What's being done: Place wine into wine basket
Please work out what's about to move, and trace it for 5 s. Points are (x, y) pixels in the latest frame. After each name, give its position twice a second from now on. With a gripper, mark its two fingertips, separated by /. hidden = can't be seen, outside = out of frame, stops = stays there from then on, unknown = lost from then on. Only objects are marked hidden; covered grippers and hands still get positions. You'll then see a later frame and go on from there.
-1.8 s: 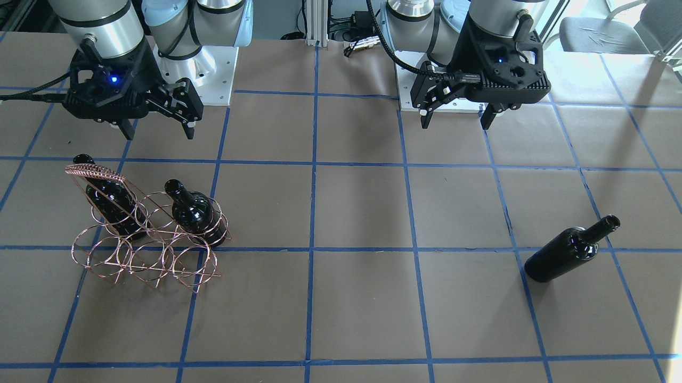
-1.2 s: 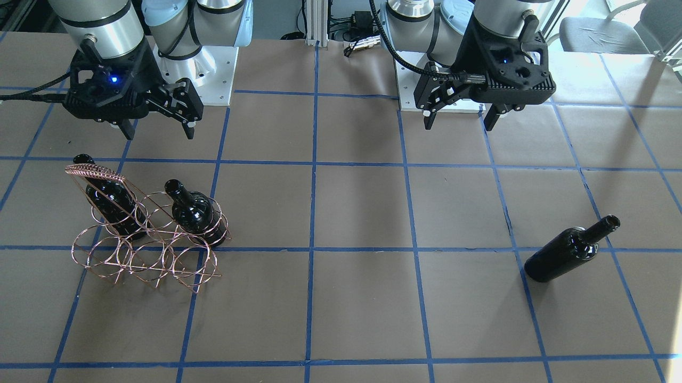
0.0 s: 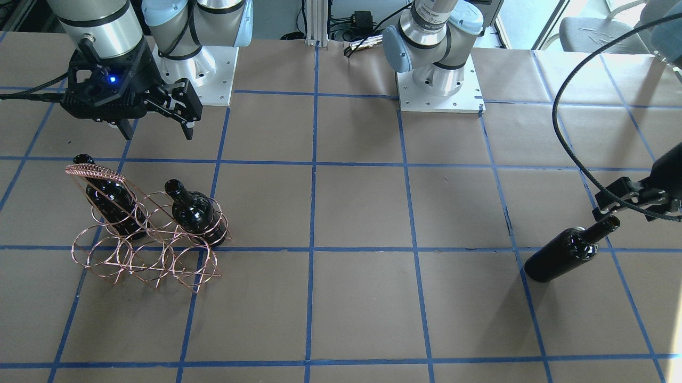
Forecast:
dark wine bottle: (568, 251) (568, 251) (567, 251) (563, 245) (558, 240) (484, 209) (405, 176) (363, 158) (334, 147) (329, 148) (328, 151)
robot's left gripper: (641, 215)/(594, 215) (636, 245)/(592, 244) (617, 238)/(577, 238) (600, 236)/(583, 236) (598, 223)/(581, 223) (519, 182)/(503, 184) (419, 143)/(404, 147) (354, 120)/(340, 123) (339, 117)/(325, 120) (337, 119)/(322, 122) (336, 124)/(321, 127)

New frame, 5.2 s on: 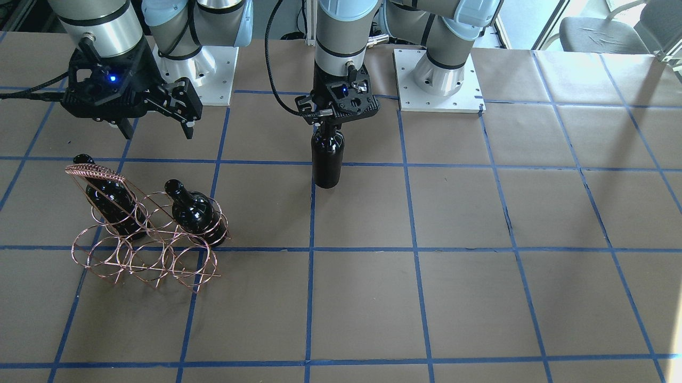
dark wine bottle: (328, 152) (329, 156) (329, 156) (329, 156) (329, 156) (329, 156) (329, 156) (330, 156) (333, 156) (335, 156) (298, 155)
robot's left gripper: (336, 127)/(321, 130) (341, 129)/(316, 135) (365, 132)/(321, 141) (435, 142)/(382, 141) (497, 148)/(439, 143) (512, 138)/(455, 134) (516, 131)/(459, 127) (520, 127)/(462, 125) (518, 127)/(462, 126) (506, 136)/(450, 133) (508, 140)/(451, 135)
robot's right gripper: (188, 136)/(132, 136) (188, 136)/(133, 136) (198, 132)/(142, 131) (276, 111)/(225, 106) (331, 104)/(284, 97) (355, 121)/(311, 115) (351, 125)/(309, 119) (350, 130)/(310, 125) (342, 134)/(321, 131) (345, 130)/(331, 129) (331, 122)/(316, 121)

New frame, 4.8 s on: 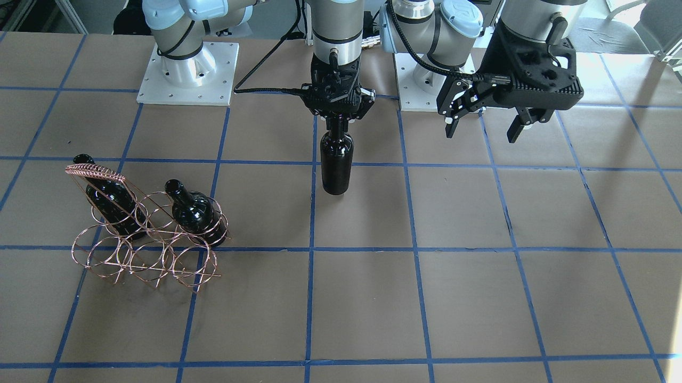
dark wine bottle: (337, 156) (256, 154) (175, 151) (153, 160) (143, 172) (135, 183) (142, 188) (147, 197) (149, 201) stops
robot's right gripper: (344, 129)/(329, 128) (293, 115)/(276, 113) (177, 113)/(158, 111) (113, 120)/(93, 118) (111, 139)/(91, 136) (114, 146)/(95, 144) (123, 153)/(105, 151) (133, 170)/(116, 168) (137, 182)/(120, 180) (137, 187)/(113, 184) (134, 167)/(79, 160)

